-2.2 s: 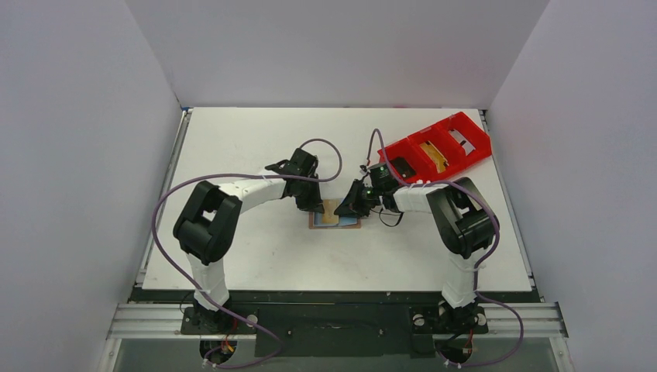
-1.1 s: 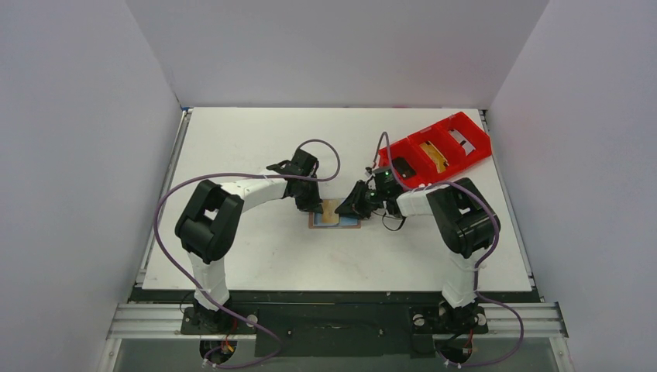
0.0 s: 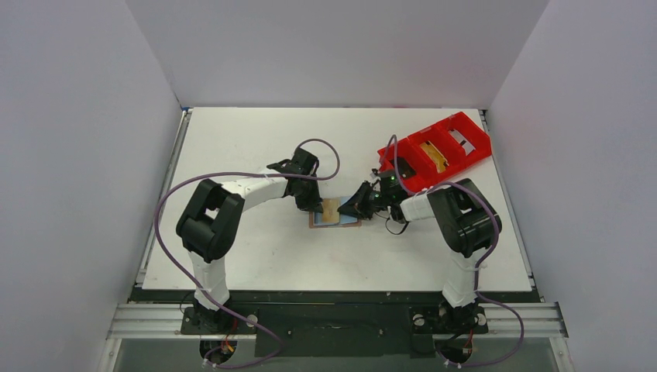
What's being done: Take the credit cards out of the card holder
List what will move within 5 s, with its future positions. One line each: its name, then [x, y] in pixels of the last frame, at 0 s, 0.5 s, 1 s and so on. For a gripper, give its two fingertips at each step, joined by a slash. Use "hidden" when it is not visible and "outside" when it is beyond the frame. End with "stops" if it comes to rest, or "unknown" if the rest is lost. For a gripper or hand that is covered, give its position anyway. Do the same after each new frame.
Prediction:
gold credit card: [331, 211] [343, 208] [346, 208] [349, 207] [346, 200] [345, 194] [344, 189] [344, 185] [345, 185] [370, 168] [417, 154]
robot's left gripper: [322, 211]/[322, 211] [321, 210]/[321, 210] [321, 209]/[321, 209] [321, 204]/[324, 203] [328, 199]/[336, 194] [335, 198]/[343, 190] [338, 192]/[342, 184] [340, 183]/[340, 183] [340, 184]/[340, 183] [325, 186]/[331, 180] [314, 194]/[323, 190]
robot's right gripper: [339, 211]/[339, 211] [351, 207]/[351, 207] [352, 206]/[352, 206] [355, 203]/[355, 203] [352, 195]/[352, 195] [348, 185]/[348, 185] [348, 187]/[348, 187] [347, 188]/[349, 192] [346, 187]/[346, 187] [358, 173]/[358, 173] [427, 145]/[427, 145]

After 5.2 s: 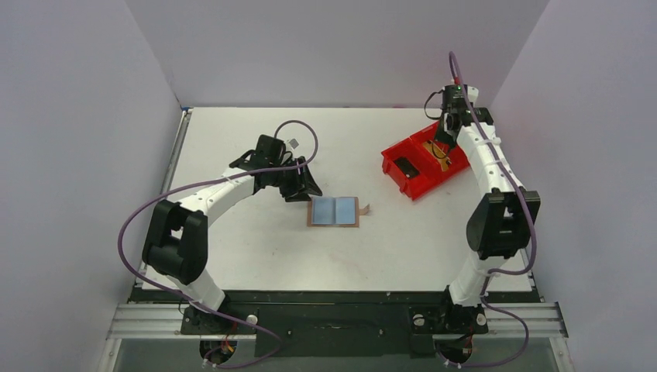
robot's left gripper: [312, 198]/[321, 193] [310, 198]/[319, 194] [310, 199]/[319, 195] [309, 195]/[319, 191] [303, 192]/[314, 187] [293, 203]/[305, 197] [287, 208]/[299, 203] [287, 209]/[298, 203] [287, 209]/[299, 203] [291, 209]/[303, 203] [309, 203]/[318, 199]
robot's right gripper: [442, 141]/[442, 141] [448, 153]/[448, 153] [442, 150]/[448, 150] [429, 141]/[442, 142] [400, 145]/[414, 148] [349, 184]/[362, 185] [322, 209]/[334, 208] [317, 211]/[328, 210] [319, 212]/[323, 211] stops

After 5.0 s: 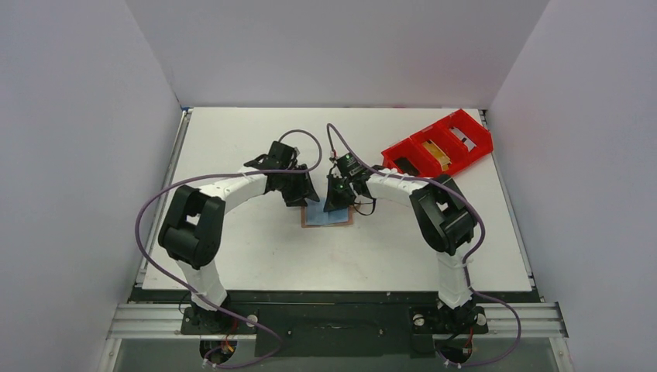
robot's left gripper: [309, 203]/[318, 200] [319, 210]/[320, 210] [318, 211]/[318, 211] [323, 205]/[323, 205] [334, 201]/[338, 200] [340, 204]/[350, 200] [330, 196]/[342, 191] [310, 194]/[315, 192] [316, 202]/[323, 199] [312, 205]/[320, 202] [316, 207]/[321, 205]
robot's right gripper: [323, 211]/[323, 211] [323, 211]/[323, 211] [324, 204]/[332, 205] [340, 191]/[349, 193] [350, 186]/[359, 188] [354, 188]/[363, 190] [351, 188]/[360, 190] [327, 190]/[336, 191] [334, 191]/[343, 192] [341, 196]/[348, 197] [348, 204]/[349, 205]

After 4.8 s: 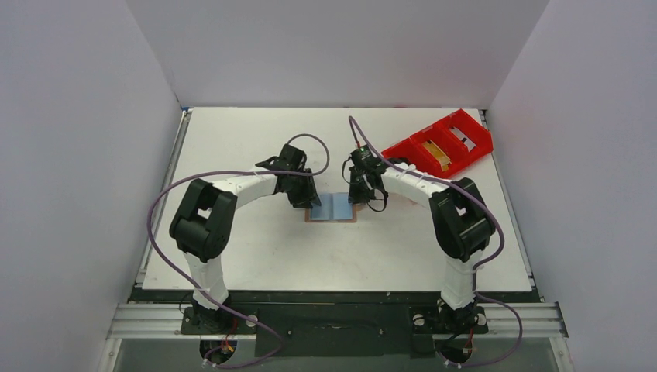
silver credit card: hidden hidden hidden hidden hidden [331, 208] [328, 207] [316, 207] stops
robot's left gripper: [314, 206]/[320, 204] [321, 206]/[326, 204] [327, 205]/[332, 203] [333, 206]/[337, 204] [336, 206]/[339, 204] [337, 205]/[340, 203] [338, 205]/[341, 203] [315, 202]/[320, 198] [308, 207]/[308, 207] [309, 207]/[309, 207] [323, 198]/[323, 198]
robot's right gripper: [348, 202]/[349, 202] [347, 204]/[348, 204] [342, 200]/[349, 202] [336, 202]/[342, 204] [343, 191]/[351, 192] [341, 206]/[348, 206] [340, 212]/[343, 212] [326, 212]/[326, 212] [323, 211]/[326, 213] [336, 209]/[340, 210] [340, 206]/[344, 207]

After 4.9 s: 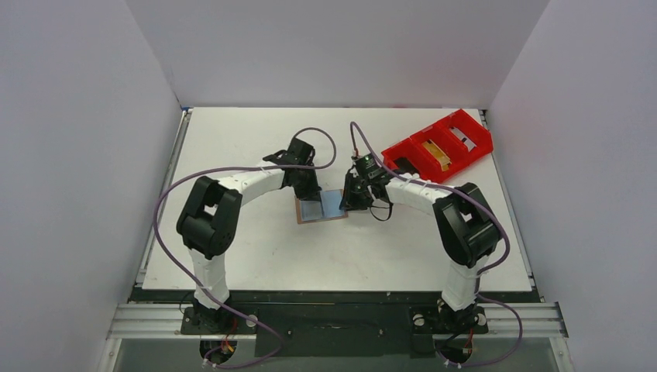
robot's left gripper: [322, 199]/[322, 199] [332, 202]/[333, 202] [331, 201]/[332, 200] [317, 198]/[319, 197] [306, 206]/[307, 206] stops
robot's right gripper: [340, 208]/[343, 208] [348, 188]/[352, 189] [336, 195]/[340, 196] [326, 193]/[329, 194] [319, 202]/[323, 204] [318, 202]/[322, 204] [317, 202]/[320, 203] [315, 204]/[318, 205] [318, 204]/[319, 204] stops

